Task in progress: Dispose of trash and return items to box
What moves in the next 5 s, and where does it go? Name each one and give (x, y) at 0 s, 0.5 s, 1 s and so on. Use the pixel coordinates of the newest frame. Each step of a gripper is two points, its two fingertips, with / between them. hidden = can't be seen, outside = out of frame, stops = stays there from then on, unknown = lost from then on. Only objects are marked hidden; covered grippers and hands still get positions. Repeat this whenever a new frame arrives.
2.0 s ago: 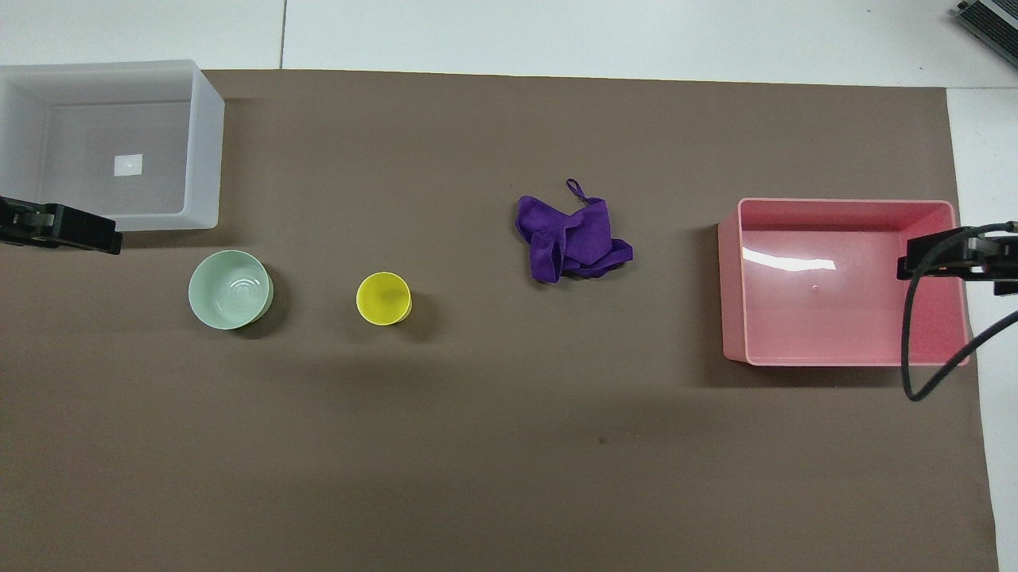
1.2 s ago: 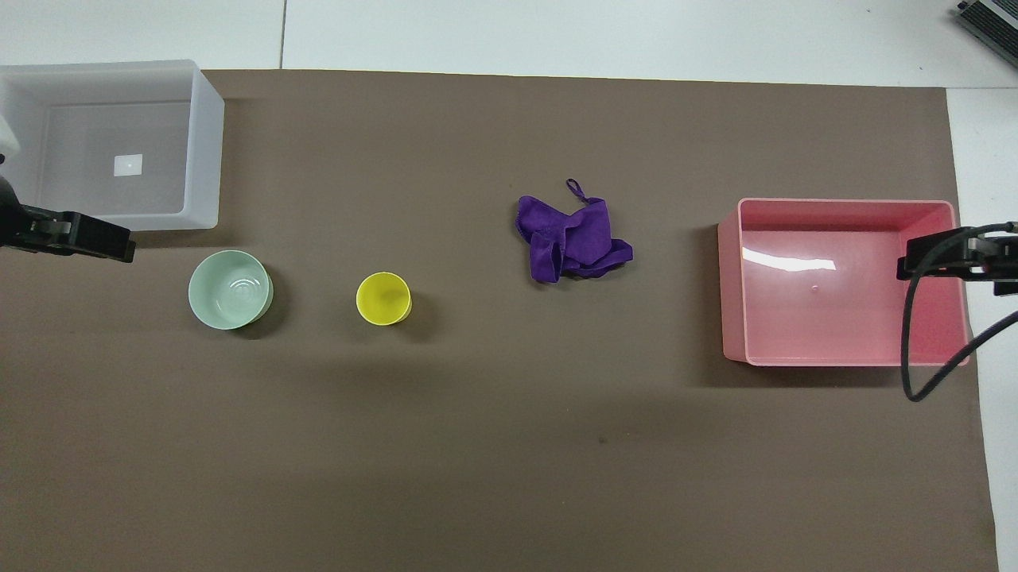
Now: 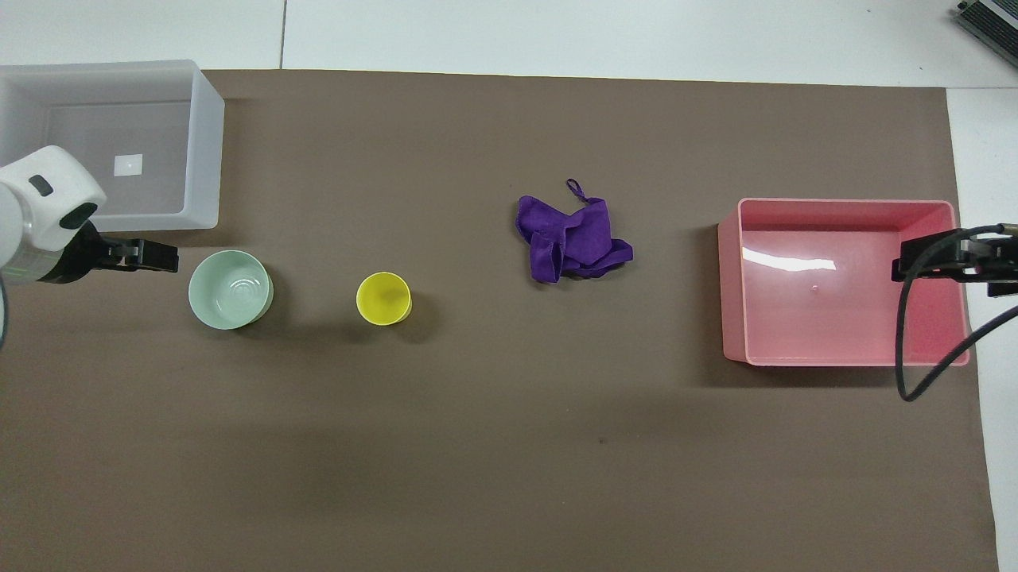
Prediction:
pale green bowl: (231, 289) (231, 289) (231, 289) (234, 287) (227, 272) (172, 218) (130, 149) (112, 127) (117, 135) (126, 147) (124, 153)
purple cloth: (573, 237) (573, 237) (573, 237) (573, 237) (573, 237) (574, 237) (575, 237) (578, 239) (615, 233) (677, 225) (749, 218)
robot's left gripper: (170, 261)/(99, 259) (211, 284)/(148, 283) (231, 283)/(173, 282) (229, 283)/(196, 284) (191, 274)/(190, 275) (135, 228)/(133, 228) (82, 154)/(80, 154) (66, 128)/(64, 128) (72, 137)/(71, 137) (88, 155)/(87, 155) (81, 145)/(59, 150)
robot's right gripper: (990, 285)/(899, 271) (944, 266)/(860, 255) (768, 218)/(698, 219) (657, 205)/(597, 210) (600, 218)/(546, 227) (597, 226)/(545, 238) (588, 235)/(558, 243) (580, 240)/(570, 242) (612, 232)/(603, 233) (690, 225)/(679, 225) (757, 218)/(746, 218)

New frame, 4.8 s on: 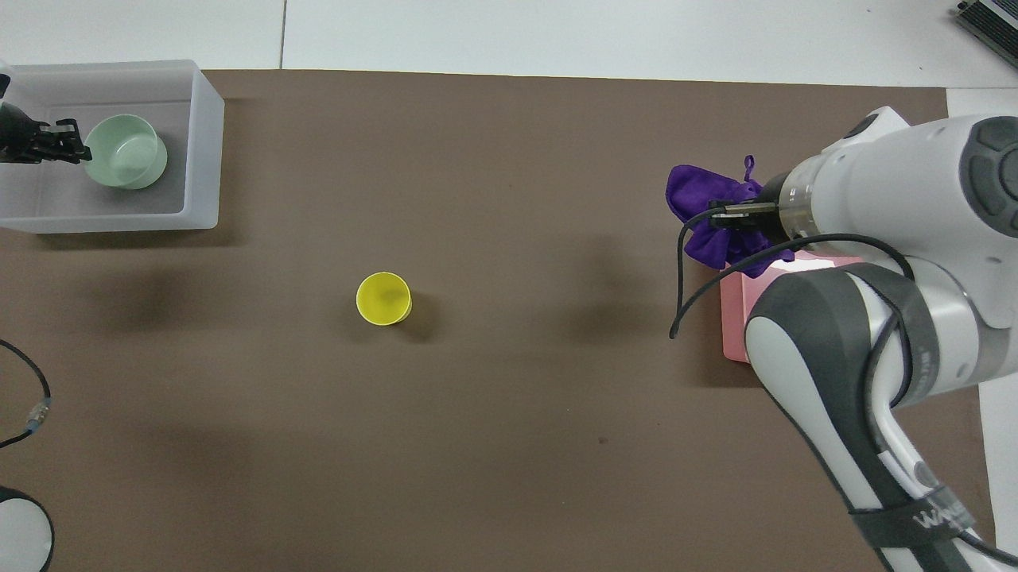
yellow cup: (383, 299) (383, 299) (383, 299) (383, 299) (383, 299) (383, 299) (383, 299) (383, 298) (371, 281) (267, 203) (170, 142)
purple cloth: (728, 219) (796, 215) (829, 230) (829, 261) (818, 279) (814, 284) stops
robot's left gripper: (83, 152)/(75, 154) (71, 123)/(15, 136) (143, 160)/(75, 164) (252, 209)/(186, 211) (340, 252)/(278, 253) (368, 277)/(309, 276) (386, 298)/(330, 295) (368, 297)/(355, 297) (353, 281)/(352, 281) (261, 203)/(259, 204) (132, 144)/(130, 145)
robot's right gripper: (735, 220)/(724, 220) (802, 216)/(791, 216) (843, 231)/(833, 231) (844, 263)/(834, 264) (833, 282)/(824, 282) (828, 285)/(819, 285) (851, 284)/(803, 286) (861, 278)/(804, 281) (904, 268)/(839, 269) (926, 260)/(852, 257) (937, 251)/(854, 245)

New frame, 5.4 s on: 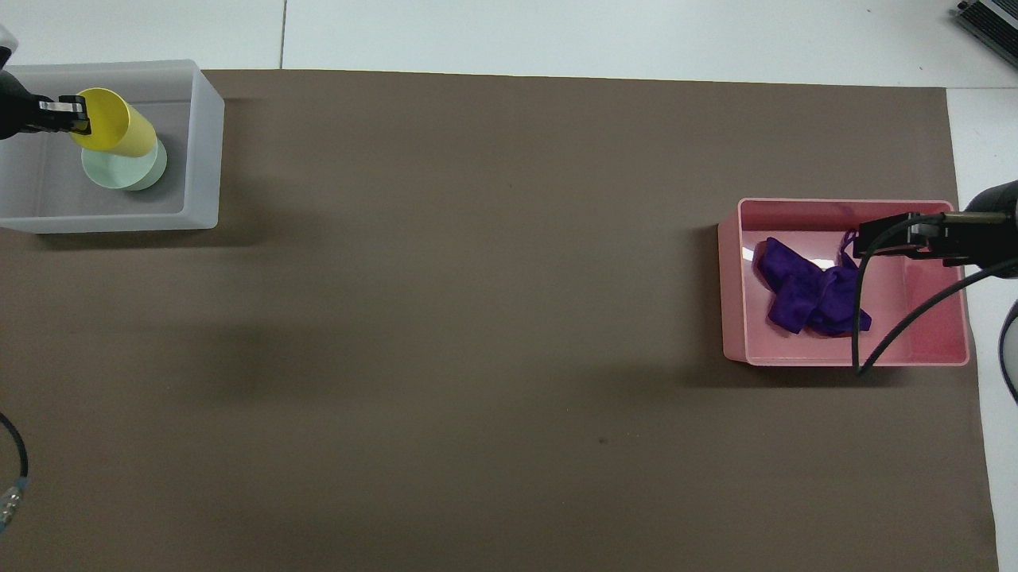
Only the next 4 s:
yellow cup: (113, 124) (107, 133) (105, 143) (105, 141) (110, 152) stops
robot's left gripper: (82, 124)/(79, 124) (78, 134)/(76, 134) (76, 146)/(74, 146) (78, 144)/(76, 145) (99, 139)/(55, 148) (106, 117)/(40, 120) (164, 169)/(90, 163) (181, 208)/(99, 201) (140, 216)/(51, 209)
robot's right gripper: (945, 256)/(860, 248) (940, 264)/(856, 255) (958, 272)/(869, 260) stops

